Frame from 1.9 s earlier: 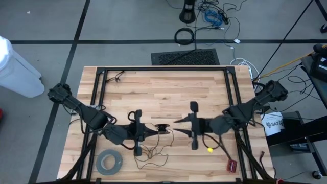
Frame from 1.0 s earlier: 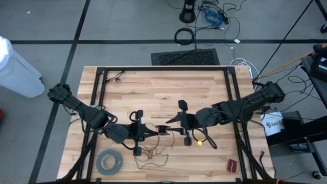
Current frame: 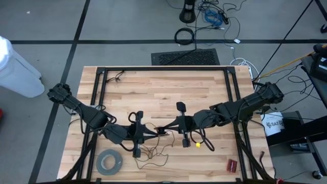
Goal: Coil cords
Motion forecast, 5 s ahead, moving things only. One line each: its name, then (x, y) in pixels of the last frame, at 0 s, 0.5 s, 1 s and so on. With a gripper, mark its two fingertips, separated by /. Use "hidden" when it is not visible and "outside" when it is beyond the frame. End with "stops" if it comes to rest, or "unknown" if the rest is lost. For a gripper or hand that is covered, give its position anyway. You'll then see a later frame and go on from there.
small black spool: (161, 131) (163, 126) (168, 128) (173, 133) (174, 134) (176, 133) (170, 134) (164, 133) (162, 131) (162, 130) (164, 129)
robot's left gripper: (159, 133)/(159, 135) (153, 133)/(153, 138) (160, 142)/(161, 147) (172, 143)/(173, 148) (174, 139)/(174, 140) (163, 139)/(163, 139) (155, 139)/(155, 139) (158, 139)/(158, 139) (157, 138)/(157, 138) (157, 135)/(157, 138) (163, 130)/(164, 134)
robot's right gripper: (165, 128)/(165, 128) (167, 124)/(167, 124) (174, 123)/(174, 123) (177, 130)/(177, 130) (178, 127)/(178, 127) (180, 128)/(180, 128) (175, 131)/(175, 131) (167, 128)/(167, 128) (167, 129)/(167, 129) (168, 128)/(168, 128) (168, 126)/(168, 126)

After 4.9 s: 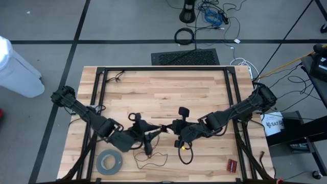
small black spool: (163, 129) (165, 131) (167, 134) (168, 136) (169, 139) (169, 139) (170, 139) (170, 139) (171, 139) (172, 139) (170, 136)
robot's left gripper: (161, 127)/(162, 131) (148, 142)/(149, 146) (149, 138)/(151, 141) (149, 136)/(150, 141) (150, 128)/(153, 135) (151, 130)/(153, 135) (151, 134)/(151, 134) (140, 131)/(140, 131) (131, 127)/(131, 127) (138, 126)/(138, 126) (148, 124)/(148, 124)
robot's right gripper: (168, 126)/(168, 126) (170, 126)/(170, 126) (171, 131)/(171, 131) (172, 134)/(172, 134) (173, 136)/(173, 136) (173, 136)/(173, 136) (174, 136)/(174, 136) (174, 136)/(174, 136) (174, 136)/(174, 136) (176, 136)/(176, 136) (174, 133)/(174, 133)

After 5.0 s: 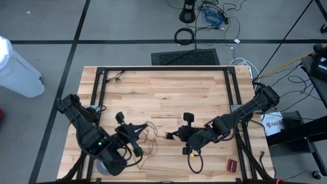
small black spool: (170, 136) (163, 126) (164, 127) (166, 129) (173, 136) (179, 142) (179, 138) (181, 148) (182, 148) (173, 134) (165, 125)
thin dark cord: (149, 142) (153, 142) (159, 146) (164, 149) (164, 151) (164, 151) (165, 151) (160, 147) (155, 145) stops
robot's left gripper: (148, 124)/(148, 124) (161, 130)/(161, 130) (172, 145)/(172, 146) (175, 154)/(175, 154) (172, 154)/(172, 155) (163, 148)/(163, 148) (164, 146)/(164, 146) (150, 134)/(150, 134) (143, 121)/(143, 121) (146, 120)/(146, 120) (158, 125)/(158, 125)
robot's right gripper: (174, 133)/(174, 133) (169, 124)/(169, 124) (167, 122)/(167, 122) (171, 127)/(171, 127) (178, 133)/(178, 133) (185, 138)/(185, 138) (185, 135)/(185, 135) (186, 144)/(186, 144) (187, 143)/(187, 143) (179, 130)/(179, 130) (169, 122)/(169, 122)

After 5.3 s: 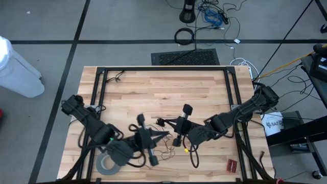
small black spool: (160, 123) (159, 126) (163, 130) (168, 135) (174, 141) (177, 141) (176, 139) (176, 138) stops
thin dark cord: (161, 143) (162, 147) (162, 148) stops
robot's left gripper: (169, 132)/(169, 132) (176, 140)/(176, 141) (175, 149)/(175, 149) (175, 145)/(175, 145) (164, 138)/(164, 138) (152, 137)/(152, 137) (149, 139)/(150, 140) (146, 143)/(148, 150) (161, 143)/(163, 151) (168, 171)/(168, 180) (177, 153)/(178, 162)
robot's right gripper: (166, 120)/(166, 120) (164, 123)/(164, 123) (168, 126)/(168, 126) (172, 132)/(172, 132) (179, 137)/(179, 137) (182, 137)/(182, 137) (181, 135)/(181, 135) (182, 135)/(182, 135) (181, 133)/(181, 133) stops

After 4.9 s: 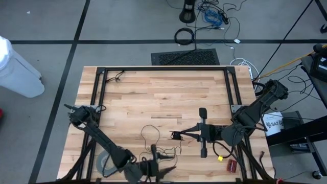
small black spool: (176, 136) (176, 136) (176, 136) (177, 137) (177, 138) (173, 139) (168, 132) (165, 126) (164, 121) (163, 117) (163, 117)
robot's left gripper: (175, 157)/(176, 166) (180, 150)/(182, 159) (181, 148)/(182, 151) (168, 143)/(168, 143) (155, 140)/(155, 140) (153, 139)/(153, 139) (158, 135)/(158, 135) (164, 129)/(164, 129) (167, 124)/(167, 124) (170, 126)/(170, 127) (168, 131)/(169, 137)
robot's right gripper: (181, 132)/(181, 132) (181, 132)/(181, 132) (181, 132)/(181, 132) (182, 134)/(182, 134) (183, 135)/(183, 135) (178, 134)/(178, 134) (171, 127)/(171, 127) (170, 122)/(170, 122) (171, 115)/(171, 115) stops

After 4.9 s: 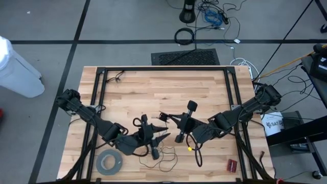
small black spool: (163, 117) (162, 117) (163, 118) (165, 122) stops
robot's left gripper: (168, 129)/(170, 134) (169, 137)/(171, 142) (146, 151)/(149, 157) (154, 140)/(157, 144) (162, 146)/(164, 150) (159, 152)/(161, 157) (157, 147)/(160, 152) (161, 147)/(163, 152) (161, 145)/(164, 149) (166, 142)/(166, 142) (166, 142)/(166, 142)
robot's right gripper: (169, 115)/(169, 114) (168, 115)/(168, 115) (169, 116)/(169, 116) (170, 119)/(170, 119) (170, 120)/(170, 120) stops

